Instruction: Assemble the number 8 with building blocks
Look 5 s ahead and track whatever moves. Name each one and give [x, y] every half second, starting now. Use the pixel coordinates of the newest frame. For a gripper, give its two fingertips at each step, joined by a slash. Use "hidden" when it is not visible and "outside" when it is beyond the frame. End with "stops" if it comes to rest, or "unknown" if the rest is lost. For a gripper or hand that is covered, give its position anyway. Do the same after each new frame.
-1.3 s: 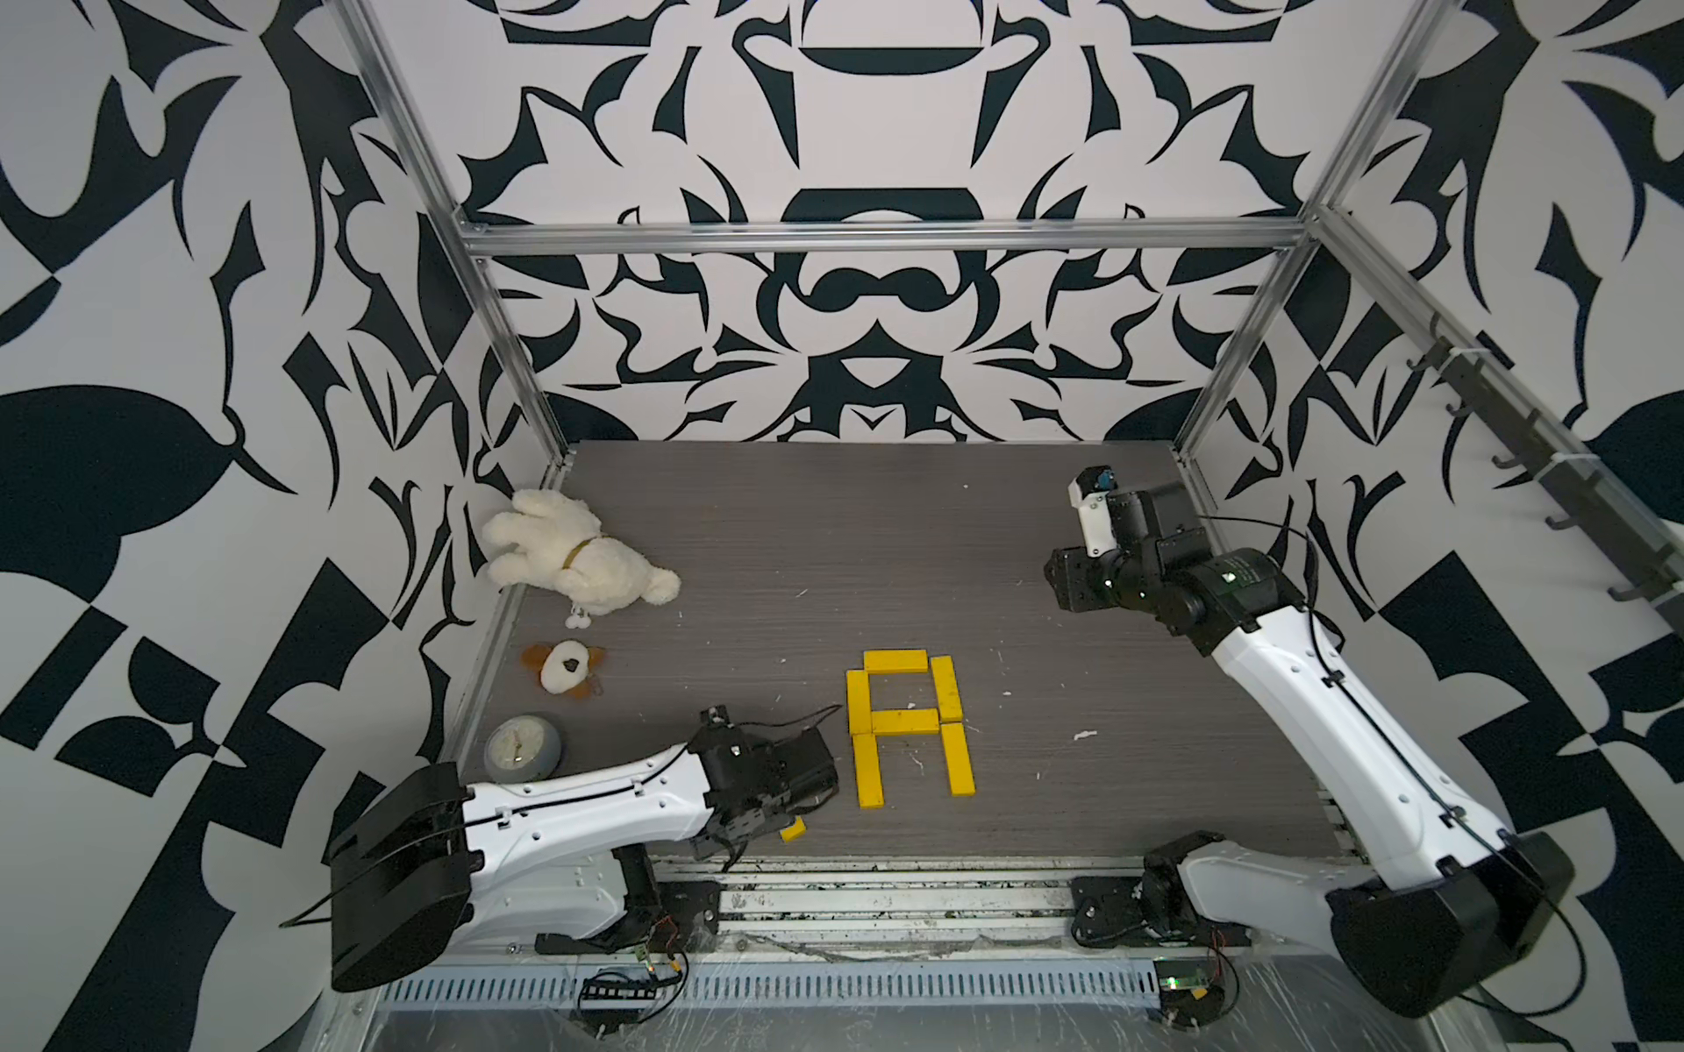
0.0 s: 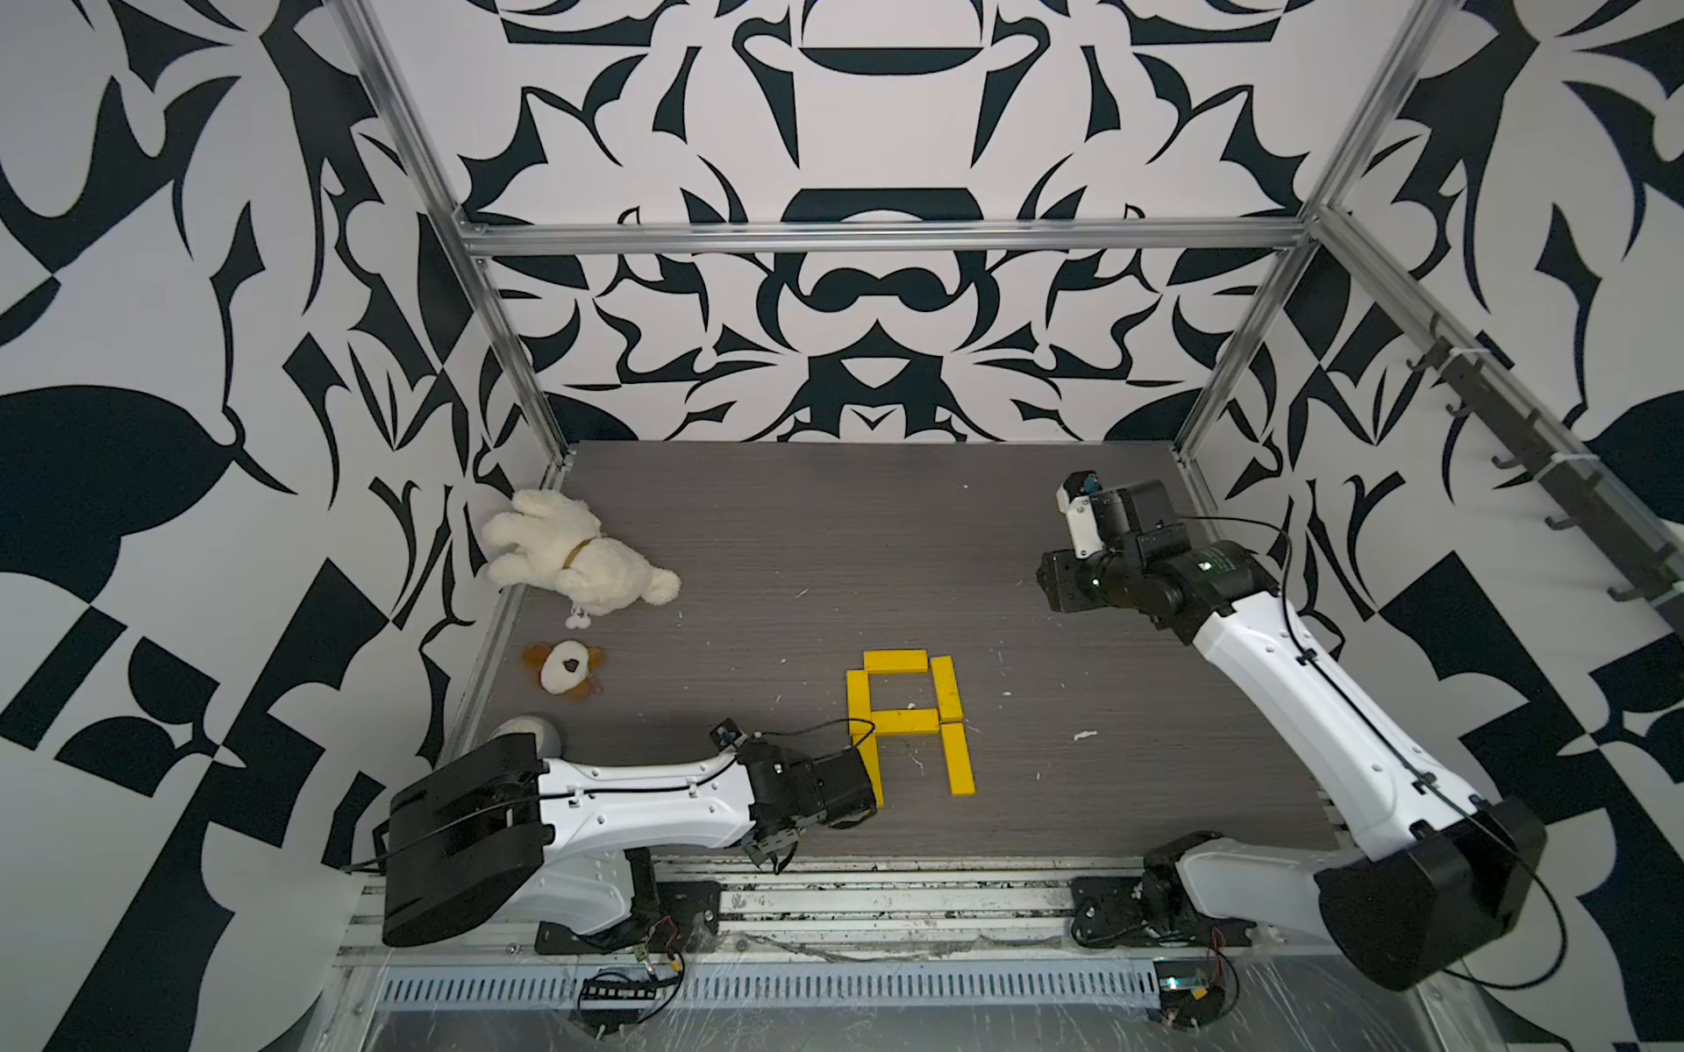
left gripper: [811, 797]/[834, 813] [818, 790]/[838, 809] [832, 767]/[847, 789] [865, 714]/[874, 740] [889, 725]/[896, 751] [894, 742]/[899, 769] [908, 768]/[913, 794] stops

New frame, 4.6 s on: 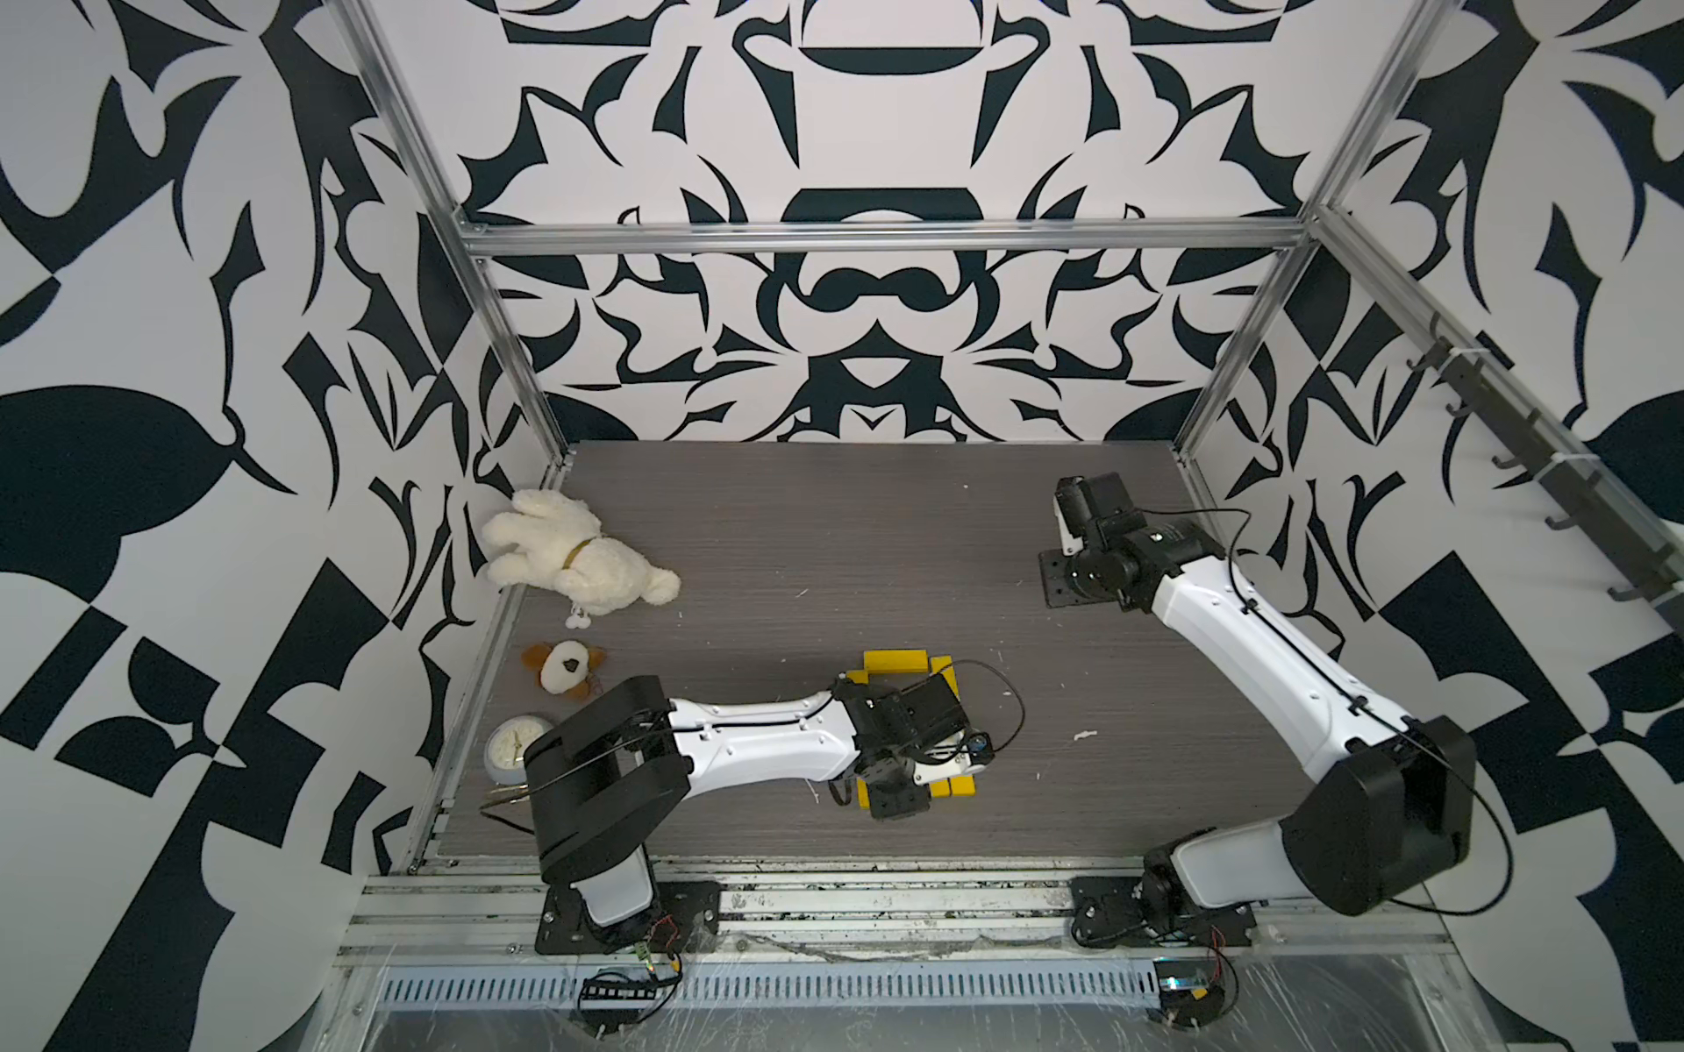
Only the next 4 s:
left gripper: [905, 776]/[908, 802] [905, 776]/[908, 802] [905, 776]/[908, 802] [905, 776]/[908, 802] [893, 740]/[903, 767] [797, 671]/[826, 691] [601, 643]/[657, 637] [629, 620]/[677, 619] [622, 601]/[669, 598]
right gripper: [1050, 602]/[1045, 563] [1046, 602]/[1041, 565] [1043, 601]/[1038, 564] [1041, 600]/[1035, 563] [1039, 598]/[1034, 560] [1042, 614]/[1039, 575] [1065, 639]/[1072, 597] [1068, 656]/[1081, 614] [1056, 640]/[1062, 603]

